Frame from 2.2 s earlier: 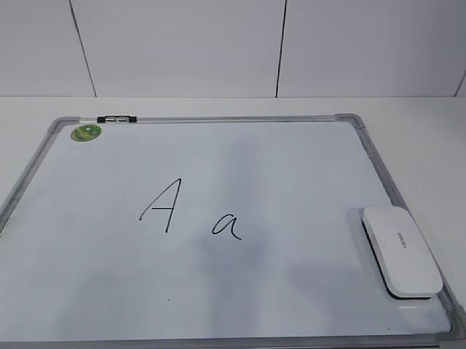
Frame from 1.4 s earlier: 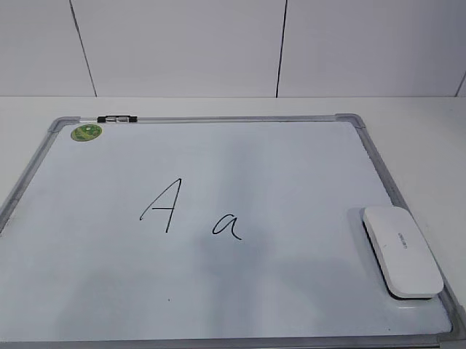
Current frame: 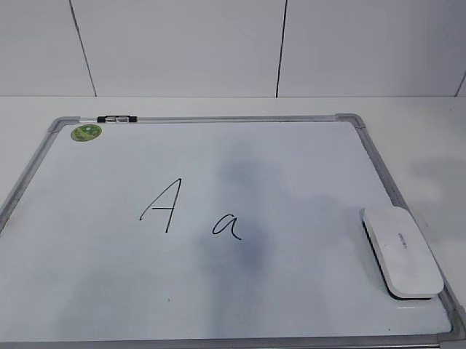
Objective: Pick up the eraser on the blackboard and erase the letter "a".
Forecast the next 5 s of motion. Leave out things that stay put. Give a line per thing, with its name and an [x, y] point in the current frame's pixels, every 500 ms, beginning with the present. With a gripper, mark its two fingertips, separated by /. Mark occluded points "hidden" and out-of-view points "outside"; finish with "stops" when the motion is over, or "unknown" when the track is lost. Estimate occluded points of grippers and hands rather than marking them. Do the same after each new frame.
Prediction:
right gripper: outside outside [462, 233]/[465, 233] [440, 246]/[465, 245] [417, 257]/[464, 256] [394, 249]/[453, 249] [392, 243]/[455, 243] [387, 249]/[448, 249] [381, 255]/[441, 255] [376, 258]/[436, 257] [375, 258]/[435, 257]

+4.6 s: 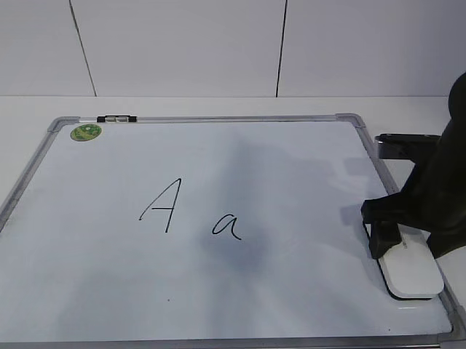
white board eraser: [401, 252] [401, 252] [400, 251] [399, 250] [395, 243] [390, 234] [387, 229] [387, 229] [380, 234] [376, 225] [376, 215]
right gripper: [375, 258]/[435, 257] [375, 258]/[435, 257] [375, 257]/[434, 256] [374, 256]/[432, 255] [370, 247]/[428, 247] [364, 237]/[423, 237] [361, 231]/[420, 232] [361, 232]/[421, 232] [355, 237]/[413, 234] [353, 229]/[410, 223] [353, 218]/[411, 211]

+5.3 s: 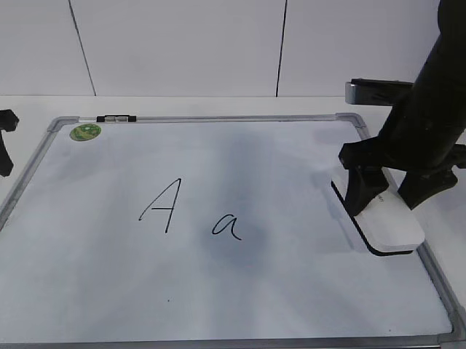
white board eraser: [376, 212] [377, 212] [377, 212] [373, 213] [357, 215] [325, 210] [285, 193] [275, 207] [252, 218] [230, 231] [233, 229]
left gripper: [7, 174]/[0, 177] [13, 199]/[0, 202] [13, 207]/[0, 209] stops
right gripper: [353, 215]/[411, 208] [353, 216]/[411, 208] [353, 216]/[410, 208] [351, 218]/[407, 209] [336, 222]/[389, 209] [306, 219]/[354, 201] [267, 201]/[312, 183] [258, 216]/[301, 197] [234, 230]/[276, 207] [212, 244]/[255, 217] [215, 241]/[258, 216]

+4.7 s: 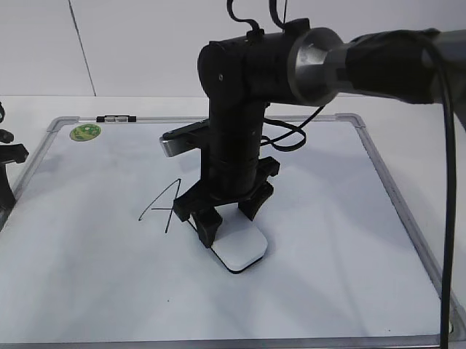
white board eraser: [226, 235] [238, 226] [253, 214] [248, 217] [228, 233] [225, 222] [255, 172] [302, 135] [351, 124] [364, 135] [361, 158]
right gripper: [208, 247]/[250, 220] [220, 237]/[263, 213] [235, 225]/[279, 204] [231, 228]/[274, 205] [210, 245]/[253, 218] [205, 235]/[248, 206] [233, 184]/[278, 157] [280, 145]/[326, 125] [328, 130]/[376, 119] [341, 140]/[390, 133] [339, 162]/[386, 156]

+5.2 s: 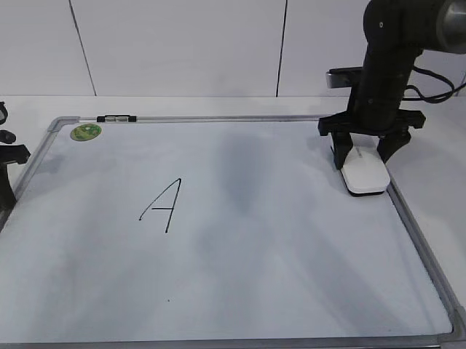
right gripper: [339, 169]/[384, 163] [343, 175]/[389, 171] [344, 175]/[390, 171] [342, 183]/[393, 176] [348, 152]/[398, 148] [357, 117]/[408, 115] [374, 75]/[428, 76] [394, 31]/[451, 34] outside outside outside

